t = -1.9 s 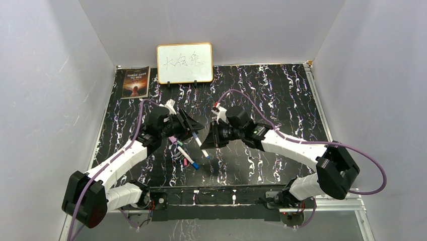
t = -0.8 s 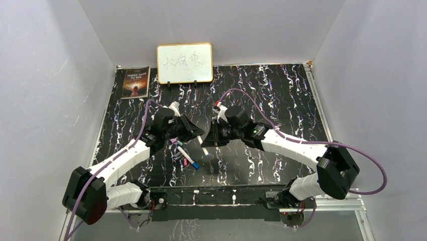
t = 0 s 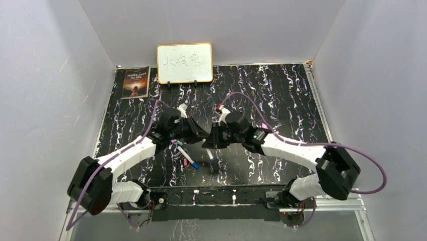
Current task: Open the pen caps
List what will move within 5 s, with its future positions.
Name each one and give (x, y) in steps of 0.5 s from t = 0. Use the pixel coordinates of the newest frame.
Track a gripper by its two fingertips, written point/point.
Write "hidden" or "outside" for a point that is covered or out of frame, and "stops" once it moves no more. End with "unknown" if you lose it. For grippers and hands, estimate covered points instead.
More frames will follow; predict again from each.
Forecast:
white pen with light blue end: (208, 150) (220, 173) (243, 144) (249, 134) (249, 136) (249, 136) (249, 136) hidden hidden hidden hidden
robot's left gripper: (208, 135)/(208, 134) (190, 106)/(191, 105) (183, 123)/(184, 122) (184, 128)/(185, 127) (184, 130)/(185, 129) (179, 132)/(181, 131) (175, 134)/(182, 130) (164, 123)/(180, 114) (159, 123)/(175, 113) stops
robot's right gripper: (203, 147)/(204, 147) (215, 170)/(217, 169) (241, 126)/(243, 126) (248, 131)/(250, 130) (244, 133)/(250, 131) (232, 133)/(241, 131) (215, 146)/(224, 144) (193, 155)/(200, 151) (183, 157)/(189, 153) (184, 154)/(189, 151) (188, 152)/(190, 151)

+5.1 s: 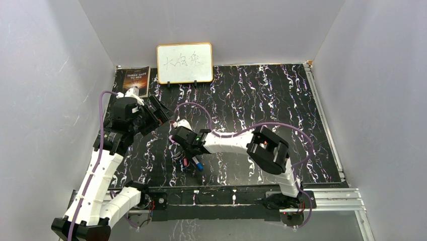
white marker with dark blue end: (191, 156) (211, 142) (221, 123) (217, 119) (215, 118) (213, 117) (212, 117) (212, 111) (219, 113) (231, 122) (242, 131)
dark blue marker cap: (199, 166) (219, 155) (225, 138) hidden hidden hidden hidden (215, 125) hidden hidden hidden
robot's left gripper: (158, 123)/(174, 113) (164, 120)/(178, 110) (188, 130)/(199, 122) (207, 139)/(219, 133) (216, 136)/(221, 133) (220, 135)/(221, 134) (220, 136)/(222, 135) (218, 133)/(220, 131) (224, 168)/(226, 168) stops
robot's right gripper: (191, 153)/(193, 151) (209, 138)/(211, 137) (218, 119)/(220, 120) (211, 111)/(213, 112) (211, 111)/(212, 112) (211, 114)/(214, 115) (205, 123)/(208, 124) (205, 119)/(206, 120) (228, 82)/(229, 83) (234, 113)/(236, 113) (241, 134)/(243, 134)

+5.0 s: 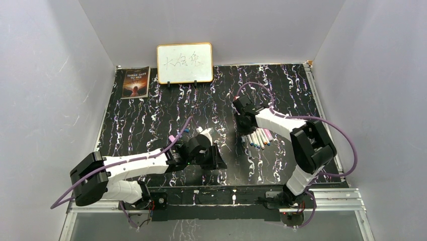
robot's left gripper: (224, 167)/(226, 167) (211, 158)/(213, 158) (202, 142)/(204, 141) (193, 141)/(195, 141) (186, 140)/(200, 136) (170, 124)/(189, 119) (147, 129)/(166, 126) (140, 128)/(159, 125) (141, 123)/(159, 121) stops
robot's right gripper: (240, 134)/(243, 134) (243, 138)/(247, 137) (234, 134)/(249, 131) (234, 134)/(254, 131) (245, 128)/(263, 130) (262, 117)/(283, 121) (280, 126)/(300, 134) (278, 125)/(297, 132) (275, 117)/(295, 122) (272, 114)/(292, 118) (271, 115)/(291, 118)

